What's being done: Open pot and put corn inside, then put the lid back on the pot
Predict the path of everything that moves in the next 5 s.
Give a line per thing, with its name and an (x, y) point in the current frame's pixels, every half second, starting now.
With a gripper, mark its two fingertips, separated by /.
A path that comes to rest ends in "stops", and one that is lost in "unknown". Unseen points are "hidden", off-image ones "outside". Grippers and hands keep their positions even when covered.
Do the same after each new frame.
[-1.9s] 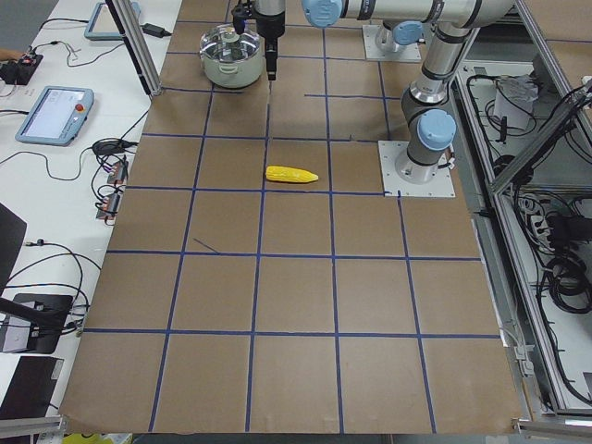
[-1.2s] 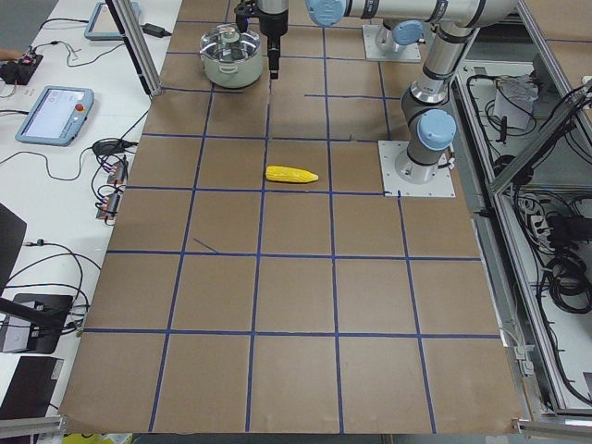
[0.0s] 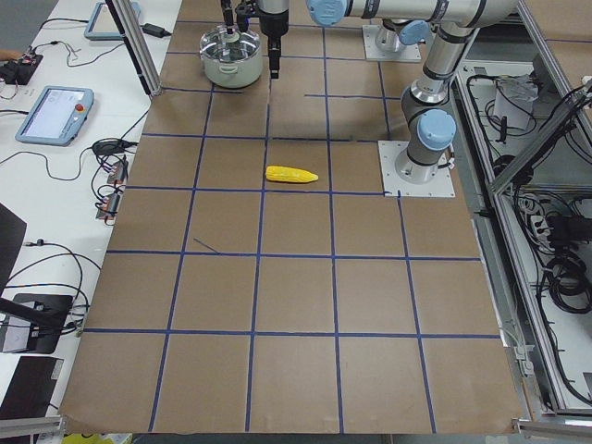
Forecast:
yellow corn cob: (291, 175) (291, 175) (291, 175) (291, 175) (291, 175) (291, 175) (291, 175) (291, 175) (290, 172) (286, 167) (282, 161)
glass pot lid: (230, 43) (230, 43) (230, 43) (231, 39) (232, 25) (237, 15) (248, 9) (259, 3) (265, 0) stops
robot's left gripper: (275, 79)/(275, 60) (275, 79)/(275, 60) (275, 79)/(275, 60) (275, 79)/(275, 60) (274, 79)/(274, 60) (280, 84)/(281, 65) (284, 127)/(286, 108) (284, 167)/(286, 147) (281, 181)/(284, 162) (283, 182)/(285, 171) (274, 167)/(275, 161)
robot's right gripper: (233, 35)/(230, 23) (230, 39)/(227, 27) (232, 40)/(230, 30) (236, 37)/(234, 30) (237, 27)/(235, 20) outside outside outside outside stops

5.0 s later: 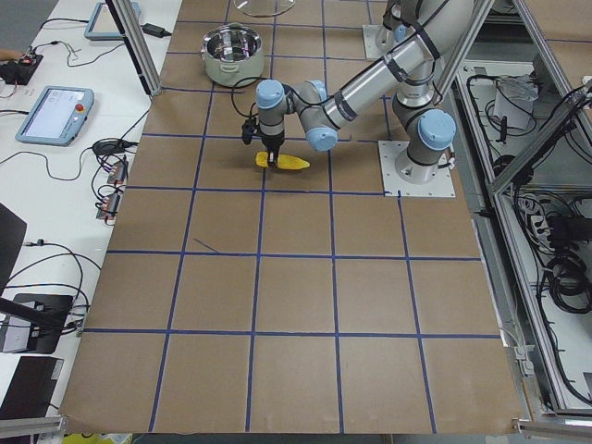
yellow corn cob: (282, 162) (258, 117) (237, 76) (222, 44) (226, 46) (230, 49) stops
glass pot lid: (265, 2) (265, 2) (265, 2) hidden hidden hidden hidden hidden (230, 36) stops
robot's left gripper: (275, 167)/(276, 161) (251, 125)/(251, 119) (229, 80)/(230, 74) (215, 51)/(216, 45) (214, 48)/(215, 43) (215, 53)/(218, 38) (213, 61)/(217, 43) (226, 81)/(231, 63) (255, 79)/(258, 62) (268, 76)/(269, 58) (269, 70)/(272, 52)
robot's right gripper: outside outside outside outside outside outside outside (256, 1)/outside (237, 28)/(236, 21) (233, 35)/(231, 28) (234, 34)/(232, 27)

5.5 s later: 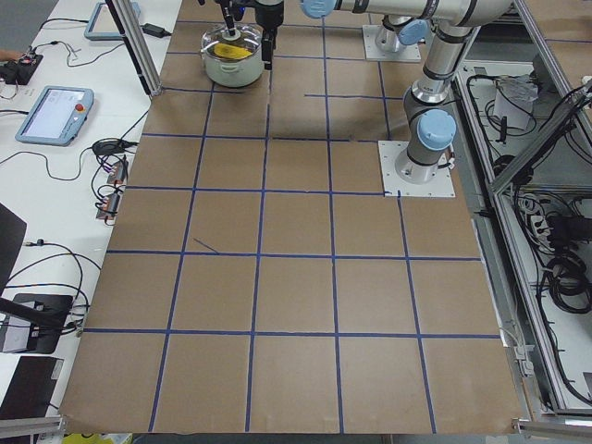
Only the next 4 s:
robot's right gripper: (236, 35)/(234, 28) (236, 35)/(234, 28) (236, 34)/(234, 27) (236, 34)/(234, 27) (236, 34)/(234, 27) (236, 34)/(234, 27) (236, 34)/(234, 26) (233, 31)/(230, 19) (246, 7)/outside

